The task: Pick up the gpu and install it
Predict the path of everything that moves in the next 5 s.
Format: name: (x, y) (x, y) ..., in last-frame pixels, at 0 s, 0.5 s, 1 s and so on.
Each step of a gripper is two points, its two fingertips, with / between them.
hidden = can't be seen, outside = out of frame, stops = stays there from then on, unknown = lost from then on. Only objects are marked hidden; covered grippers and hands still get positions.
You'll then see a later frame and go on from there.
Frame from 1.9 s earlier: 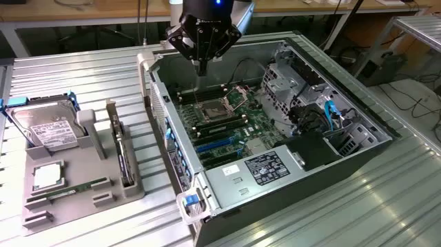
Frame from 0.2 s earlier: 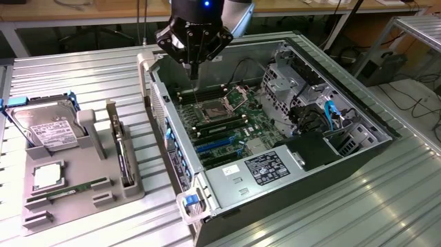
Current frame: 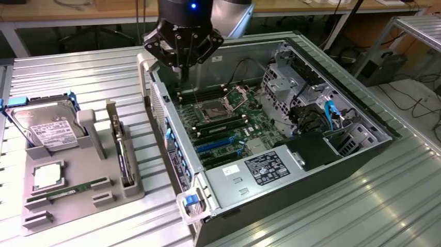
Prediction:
gripper: (226, 79)/(225, 79) (211, 83)/(211, 83) (200, 87)/(200, 87) (190, 93)/(190, 93) (177, 99)/(176, 99) (163, 104)/(163, 104) (159, 105)/(158, 105) (159, 105)/(158, 105) (159, 105)/(158, 106) (167, 105)/(149, 106) (165, 110)/(147, 111)

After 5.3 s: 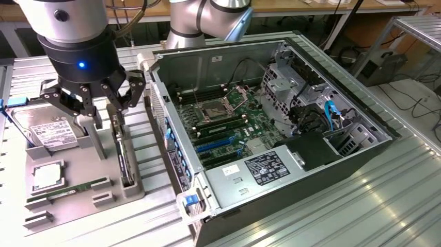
gripper: (165, 112)/(147, 113) (165, 116)/(147, 117) (165, 119)/(148, 121) (165, 123)/(148, 125) (165, 127)/(149, 129) (165, 131)/(149, 132) (166, 134)/(151, 136) (167, 137)/(152, 138) (167, 138)/(152, 139) stops

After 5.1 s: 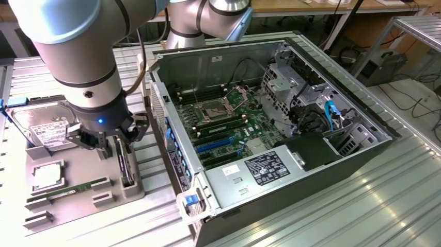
graphics card: (122, 150) (122, 150) (121, 150) (121, 150) (121, 150) (121, 149) (122, 148) (122, 148) (120, 140) (119, 133) (117, 126)
gripper: (167, 141)/(152, 143) (167, 142)/(152, 143) (163, 143)/(155, 143) (163, 143)/(155, 143) (163, 142)/(156, 144) (164, 143)/(157, 144) (165, 142)/(157, 144) (165, 138)/(157, 140) (164, 131)/(156, 132) (164, 124)/(155, 125) (164, 115)/(155, 116)

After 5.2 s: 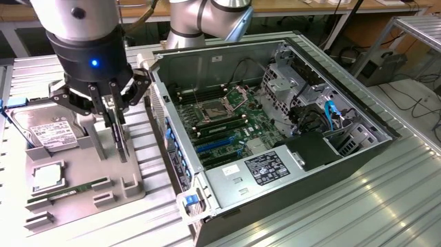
graphics card: (116, 123) (115, 115) (118, 107) (123, 99) (139, 89) (157, 82) (176, 78) (197, 79) (214, 80) (227, 80) (236, 81)
gripper: (164, 112)/(155, 113) (165, 105)/(156, 106) (168, 96)/(158, 97) (177, 87)/(166, 88) (191, 75)/(180, 75) (205, 69)/(195, 69) (221, 67)/(211, 68) (237, 69)/(227, 69) (256, 74)/(248, 75) (269, 77)/(261, 78) (278, 80)/(271, 80)

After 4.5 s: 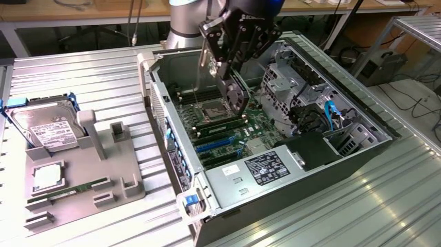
graphics card: (227, 80) (236, 81) (240, 82) stops
gripper: (269, 77)/(261, 78) (278, 80)/(271, 80) (284, 83)/(277, 83) (284, 83)/(277, 83) (284, 83)/(277, 83) (284, 83)/(277, 83) (284, 83)/(277, 84) (285, 83)/(279, 84) (288, 81)/(282, 83) (287, 82)/(282, 84) (285, 84)/(280, 87)

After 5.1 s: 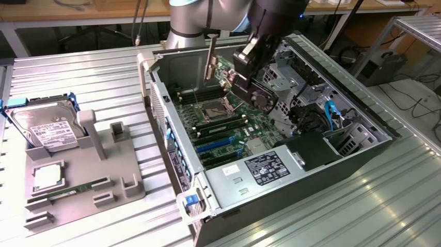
graphics card: (240, 83) (239, 86) (237, 88) (236, 91) (236, 93) (235, 96) (233, 99) (232, 102) (231, 107) (230, 112) (229, 116)
gripper: (285, 85)/(280, 88) (283, 87)/(279, 91) (281, 90)/(278, 94) (280, 91)/(277, 96) (279, 93)/(277, 98) (277, 96)/(276, 101) (276, 98)/(276, 103) (274, 100)/(275, 106) (273, 103)/(275, 108) (271, 107)/(273, 112) (269, 111)/(272, 116)

